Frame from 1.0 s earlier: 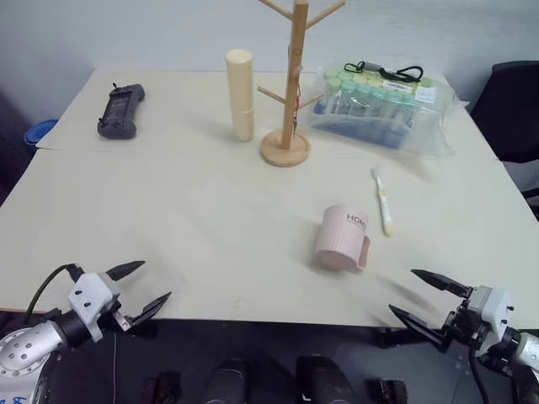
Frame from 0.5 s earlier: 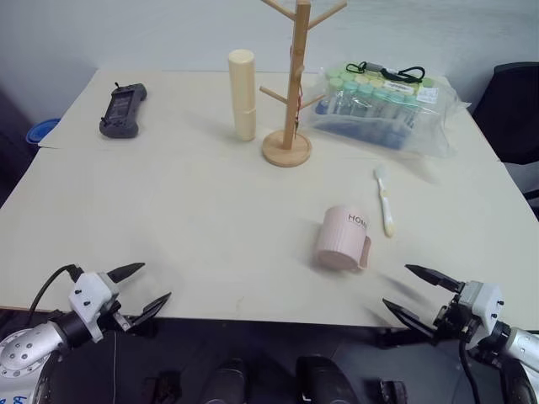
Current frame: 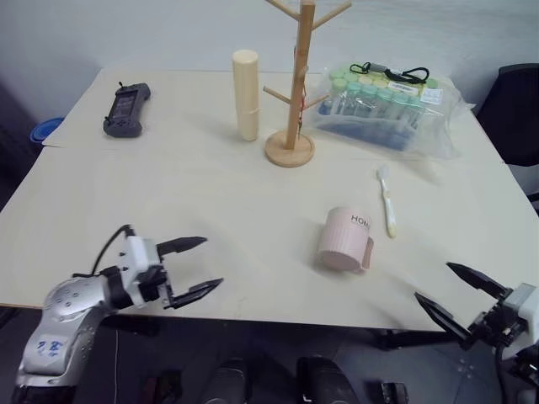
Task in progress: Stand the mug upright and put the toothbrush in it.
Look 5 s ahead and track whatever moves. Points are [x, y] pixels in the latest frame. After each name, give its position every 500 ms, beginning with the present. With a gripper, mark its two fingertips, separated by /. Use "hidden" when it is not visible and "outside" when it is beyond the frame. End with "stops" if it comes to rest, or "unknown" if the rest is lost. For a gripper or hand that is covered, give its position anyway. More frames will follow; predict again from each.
pink mug: [343, 238] [343, 238] [335, 237] [299, 226] [247, 209] stops
left gripper: [207, 239]/[224, 279] [230, 243]/[242, 283] [228, 240]/[242, 281] [207, 237]/[225, 274] [178, 233]/[203, 264] [178, 231]/[202, 263] [189, 231]/[208, 268] [213, 221]/[230, 262] [207, 227]/[229, 266] [195, 226]/[218, 264] [216, 226]/[235, 268]
right gripper: [446, 263]/[414, 293] [408, 240]/[376, 249] [362, 238]/[353, 245] [319, 217]/[316, 223] [268, 181]/[262, 185] [340, 196]/[322, 213] [471, 256]/[437, 277] [406, 191]/[383, 203] [381, 192]/[378, 195] [372, 176]/[369, 179] [380, 198]/[377, 201]

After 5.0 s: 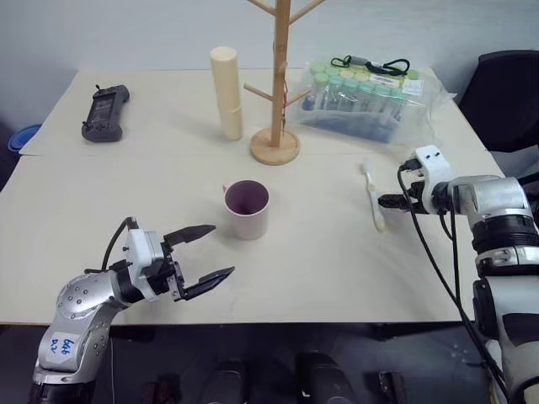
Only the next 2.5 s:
white and yellow toothbrush: [373, 197] [369, 196] [369, 196] [340, 194] [303, 192] [266, 190]
left gripper: [216, 226]/[235, 268] [214, 236]/[233, 274] [214, 235]/[234, 274] [201, 234]/[223, 271] [186, 233]/[211, 267] [170, 232]/[199, 263]
right gripper: [380, 198]/[377, 201] [373, 180]/[370, 183] [362, 196]/[360, 199] [338, 180]/[332, 191] [305, 161]/[295, 181] [272, 141]/[259, 170]

